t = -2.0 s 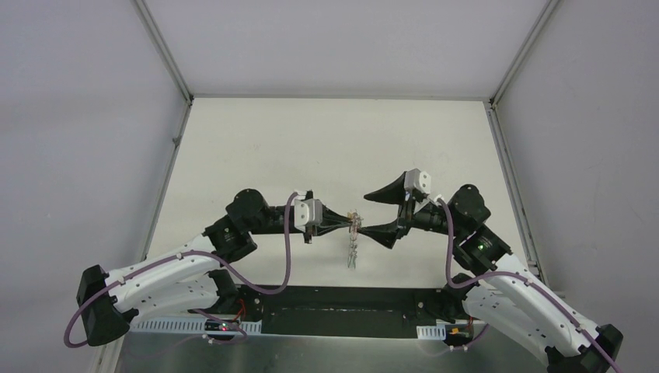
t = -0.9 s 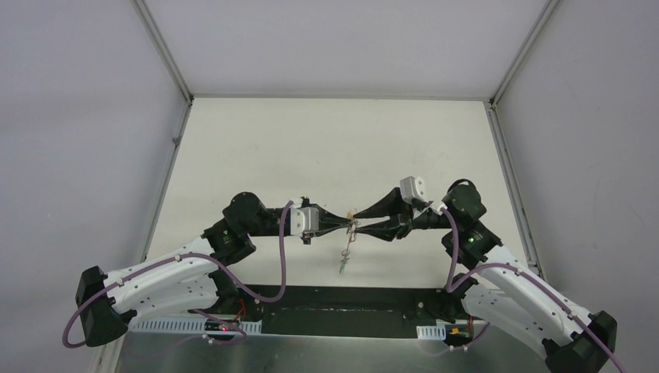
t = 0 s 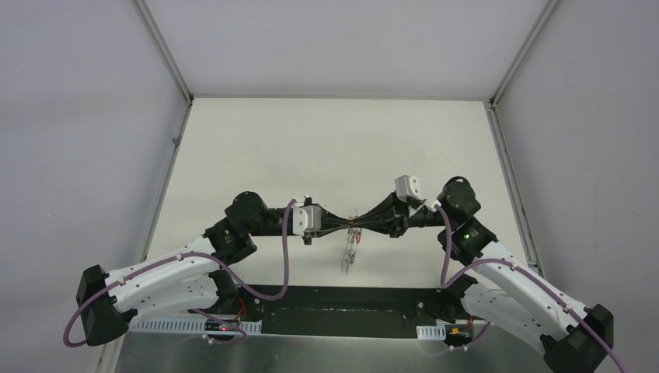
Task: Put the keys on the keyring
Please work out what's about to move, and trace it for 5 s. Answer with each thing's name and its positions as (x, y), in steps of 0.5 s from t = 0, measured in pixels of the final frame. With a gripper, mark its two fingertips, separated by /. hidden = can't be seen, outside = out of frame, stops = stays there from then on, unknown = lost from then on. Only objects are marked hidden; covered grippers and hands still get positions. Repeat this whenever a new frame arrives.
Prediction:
large metal keyring with tagged keys: (350, 242) (350, 241) (356, 246) (366, 207) (413, 168) (450, 179) (446, 184) (441, 188) (439, 192) (413, 205) (384, 220)
key with blue tag: hidden hidden hidden hidden (404, 197) (405, 196) (406, 197) (407, 198) (404, 199) (372, 198) (338, 203)
robot's left gripper: (352, 224)/(352, 224) (351, 217)/(352, 229) (331, 199)/(337, 233) (320, 189)/(343, 211) (344, 195)/(368, 205) (391, 197)/(404, 203) (395, 191)/(403, 194) (402, 195)/(406, 197) (402, 198)/(402, 198) (375, 182)/(375, 182) (332, 192)/(332, 192)
robot's right gripper: (351, 223)/(351, 223) (352, 226)/(352, 226) (358, 228)/(358, 228) (375, 184)/(375, 184) (431, 146)/(431, 146) (473, 153)/(473, 153) (468, 165)/(468, 165) (466, 167)/(466, 167) (462, 167)/(462, 167) (429, 176)/(429, 176) (393, 197)/(393, 197)

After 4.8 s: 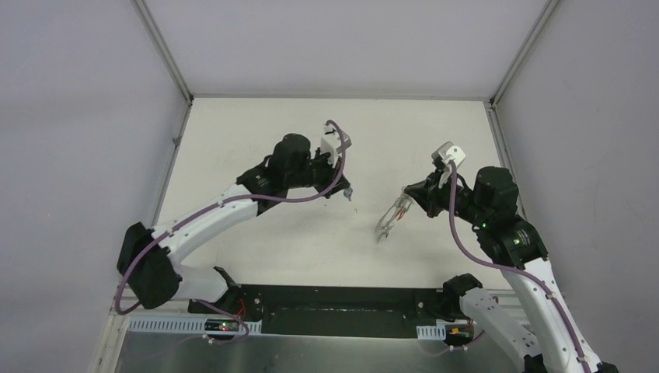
large metal keyring with tagged keys: (393, 214) (373, 228) (366, 241) (359, 248) (360, 243) stops
key with blue tag: (349, 197) (326, 210) (339, 231) (344, 238) (354, 237) stops
robot's left gripper: (351, 183)/(351, 183) (325, 200)/(326, 201) (341, 221)/(341, 221) (347, 232)/(347, 232) (357, 231)/(357, 231) (360, 225)/(360, 225) (360, 224)/(360, 224) (358, 222)/(358, 222) (356, 222)/(356, 222) (358, 224)/(358, 224) (351, 219)/(358, 233)
robot's right gripper: (406, 188)/(406, 188) (382, 207)/(382, 207) (369, 218)/(369, 218) (363, 230)/(363, 230) (363, 224)/(363, 224) stops

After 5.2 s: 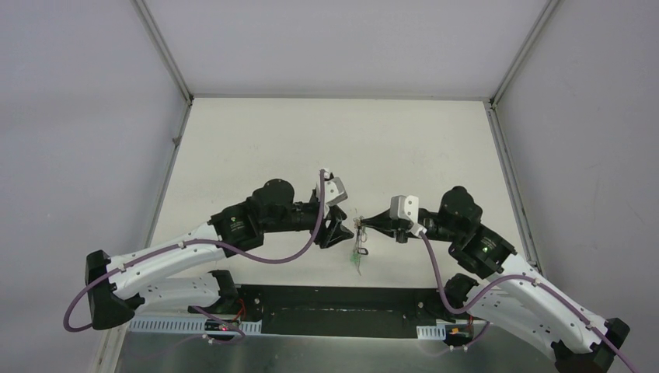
large metal keyring with tagged keys: (358, 241) (358, 243) (357, 244) (356, 243) (342, 241) (334, 231) (333, 235) stops
key with blue tag: (358, 233) (358, 236) (357, 237) (354, 236) (341, 234) (330, 224) (328, 222) (328, 224) (329, 226) (333, 231) (335, 229)
robot's left gripper: (349, 217)/(355, 233) (356, 219)/(358, 232) (361, 223)/(361, 229) (360, 226)/(360, 226) (346, 222)/(346, 222) (332, 208)/(332, 208) (332, 213)/(332, 213) (333, 215)/(333, 215) (333, 217)/(333, 218) (319, 202)/(332, 223) (320, 208)/(329, 220)
robot's right gripper: (360, 222)/(360, 222) (360, 224)/(360, 224) (360, 224)/(360, 224) (360, 225)/(360, 224) (362, 240)/(366, 206) (349, 223)/(352, 204) (337, 211)/(339, 204) (333, 217)/(334, 208) (332, 214)/(332, 214) (335, 217)/(335, 217) (337, 216)/(337, 216)

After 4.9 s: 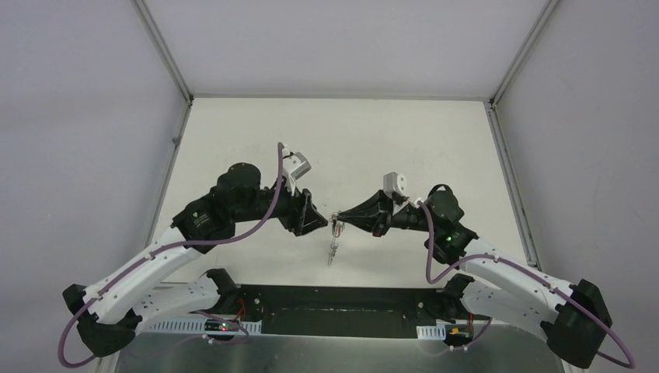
key with blue tag: (335, 229) (336, 231) (336, 230) (336, 230) (335, 230) (330, 227) (322, 219) stops
robot's left gripper: (319, 208)/(329, 220) (333, 206)/(336, 217) (335, 207)/(336, 217) (337, 210)/(338, 215) (338, 215)/(338, 215) (332, 214)/(332, 214) (328, 205)/(328, 205) (321, 213)/(321, 213) (325, 214)/(325, 214) stops
robot's right gripper: (337, 216)/(337, 216) (339, 216)/(339, 216) (339, 216)/(339, 216) (339, 215)/(339, 215) (340, 215)/(340, 215) (343, 224)/(348, 198) (334, 216)/(337, 201) (332, 211)/(333, 202) (323, 212)/(323, 207) (322, 213)/(322, 213) (325, 219)/(325, 209)

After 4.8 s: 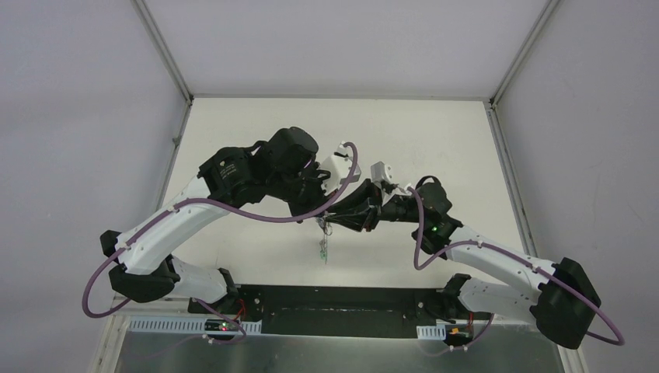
key with blue tag: (320, 223) (320, 226) (325, 228) (328, 228) (328, 228) (329, 230) (330, 232) (331, 231) (331, 229) (328, 229) (321, 223)
robot's left gripper: (326, 214)/(326, 214) (327, 215)/(327, 215) (318, 198)/(329, 221) (318, 208)/(325, 219) (327, 215)/(327, 216) (329, 220)/(329, 220) (325, 217)/(327, 229) (322, 210)/(323, 224) (331, 212)/(331, 219) (332, 217)/(332, 217) (327, 207)/(327, 207)
robot's right gripper: (325, 217)/(325, 210) (325, 214)/(325, 214) (328, 216)/(328, 216) (330, 216)/(330, 216) (331, 215)/(331, 215) (331, 216)/(331, 216) (331, 216)/(331, 216) (332, 216)/(332, 216) (332, 216)/(332, 216) (333, 217)/(333, 211) (335, 221)/(337, 199)

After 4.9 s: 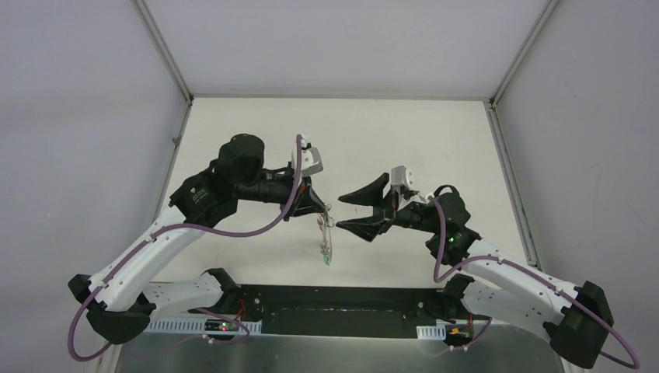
robot's left gripper: (328, 208)/(328, 208) (320, 206)/(320, 206) (315, 212)/(315, 212) (316, 214)/(316, 214) (317, 216)/(317, 217) (317, 218)/(317, 218) (305, 202)/(314, 222) (307, 212)/(314, 230) (323, 216)/(325, 220) (324, 218)/(328, 229) (316, 213)/(322, 230)
robot's right gripper: (336, 221)/(338, 199) (328, 214)/(330, 203) (321, 209)/(321, 203) (315, 210)/(315, 210) (316, 216)/(315, 210) (315, 215)/(315, 215) (316, 216)/(316, 216) (320, 216)/(320, 216) stops

